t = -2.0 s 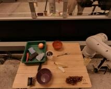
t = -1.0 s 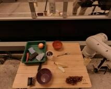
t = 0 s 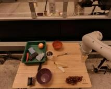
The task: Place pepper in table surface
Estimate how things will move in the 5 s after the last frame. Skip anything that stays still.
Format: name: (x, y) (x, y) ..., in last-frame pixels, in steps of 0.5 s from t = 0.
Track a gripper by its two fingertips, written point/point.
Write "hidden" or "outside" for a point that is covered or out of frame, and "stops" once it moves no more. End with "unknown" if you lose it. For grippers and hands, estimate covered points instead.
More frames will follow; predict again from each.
robot's right gripper: (82, 61)/(79, 50) (79, 58)/(75, 47) (78, 58)/(74, 47) (75, 56)/(72, 46) (72, 55)/(68, 45) (70, 55)/(66, 45) (70, 54)/(66, 44) (67, 54)/(63, 44) (64, 54)/(60, 44) (61, 54)/(56, 45) (53, 56)/(45, 48)

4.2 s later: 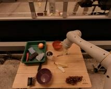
robot's right gripper: (63, 54)/(59, 44) (58, 55)/(51, 46) (51, 57)/(42, 49) (44, 58)/(33, 53) (46, 57)/(35, 51) (45, 56)/(35, 50) (44, 55)/(34, 49) (43, 55)/(34, 48) (41, 54)/(32, 47) (40, 53)/(31, 47) (39, 53)/(30, 47)

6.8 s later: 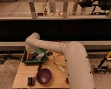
robot's right gripper: (29, 53)/(28, 52) (27, 56)/(24, 55) (30, 55)/(20, 52) (31, 53)/(22, 52) (31, 53)/(25, 52) (31, 53)/(25, 52) (31, 54)/(25, 53) (32, 54)/(26, 54) (32, 55)/(25, 54) (31, 55)/(24, 54) (30, 54)/(24, 54)

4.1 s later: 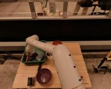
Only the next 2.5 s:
robot's right gripper: (32, 55)/(25, 54) (30, 54)/(24, 54) (31, 54)/(24, 54) (31, 55)/(25, 55) (32, 56)/(25, 55) (30, 56)/(27, 56)

